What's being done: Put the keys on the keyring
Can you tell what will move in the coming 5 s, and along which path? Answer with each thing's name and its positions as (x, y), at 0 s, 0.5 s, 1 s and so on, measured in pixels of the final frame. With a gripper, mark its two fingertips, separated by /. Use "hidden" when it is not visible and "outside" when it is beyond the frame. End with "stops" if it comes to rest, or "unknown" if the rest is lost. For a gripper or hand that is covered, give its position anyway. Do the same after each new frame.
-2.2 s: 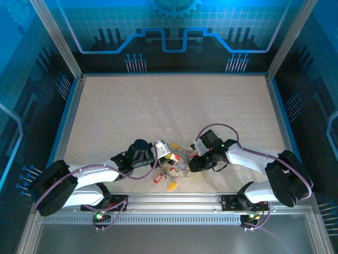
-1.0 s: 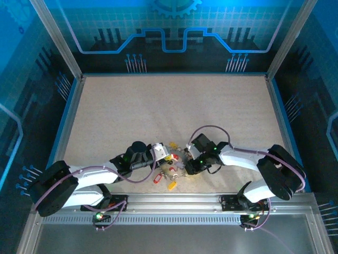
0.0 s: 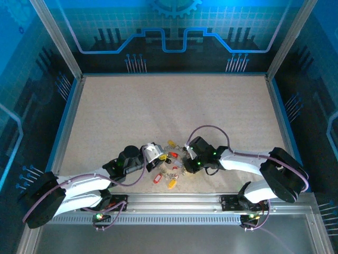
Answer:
large metal keyring with tagged keys: (173, 162) (173, 162) (173, 161) (173, 161) (172, 161) (172, 161) (172, 161) (172, 161) (172, 159) (175, 156) (177, 156)
robot's right gripper: (186, 166)/(189, 165) (191, 163)/(194, 161) (187, 166)/(191, 163) (186, 167)/(188, 165) (185, 165)/(189, 163) (189, 163)/(191, 161) (188, 162)/(193, 160) (187, 163)/(193, 160) (185, 160)/(191, 158) (192, 156)/(194, 155) (195, 151)/(199, 150)

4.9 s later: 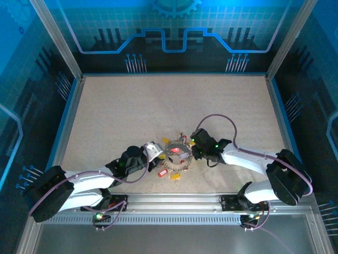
robot's right gripper: (196, 151)/(199, 150) (193, 156)/(197, 155) (190, 155)/(196, 153) (188, 154)/(194, 153) (188, 156)/(193, 155) (189, 159)/(194, 157) (187, 156)/(192, 154) (187, 157)/(192, 155) (186, 159)/(190, 158) stops

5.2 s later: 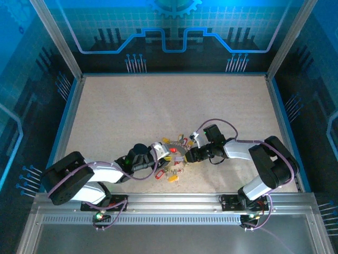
robot's right gripper: (185, 158)/(188, 157) (185, 160)/(188, 159) (184, 162)/(186, 161) (181, 162)/(183, 160) (181, 162)/(182, 161) (181, 164)/(182, 163) (180, 165)/(181, 164) (180, 166)/(180, 166) (179, 165)/(180, 164) stops

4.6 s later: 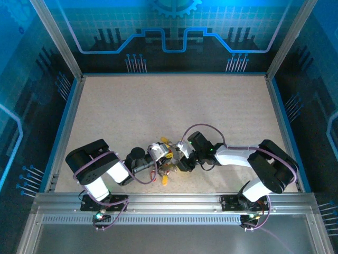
large metal keyring with tagged keys: (169, 158) (168, 157) (168, 157) (172, 156) (175, 155) stops
robot's left gripper: (169, 147)/(173, 153) (169, 147)/(173, 153) (169, 147)/(172, 153) (169, 145)/(173, 152) (168, 140)/(172, 148) (170, 147)/(172, 155) (175, 145)/(176, 153) (177, 145)/(177, 151) (177, 145)/(178, 151) (178, 147)/(178, 151) (177, 146)/(177, 147)
robot's right gripper: (177, 166)/(179, 164) (176, 166)/(178, 163) (177, 164)/(177, 164) (182, 157)/(182, 157) (183, 146)/(183, 146) stops

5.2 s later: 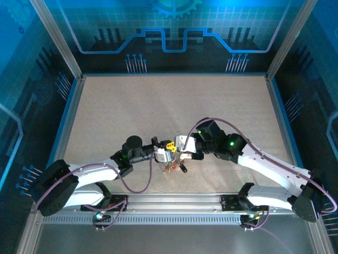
robot's left gripper: (177, 145)/(177, 145) (175, 145)/(175, 145) (173, 142)/(175, 149) (174, 139)/(175, 147) (175, 144)/(176, 151) (178, 142)/(179, 149) (177, 145)/(178, 151) (179, 146)/(179, 151) (179, 149)/(179, 149) (177, 153)/(177, 153) (177, 152)/(177, 152)

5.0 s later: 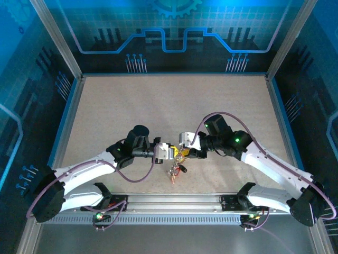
robot's left gripper: (177, 152)/(177, 152) (178, 150)/(178, 151) (178, 150)/(178, 150) (178, 148)/(178, 150) (177, 147)/(177, 150) (177, 146)/(178, 150) (177, 146)/(178, 150) (178, 145)/(178, 149) (179, 146)/(180, 151) (180, 147)/(180, 150) (178, 149)/(178, 149)

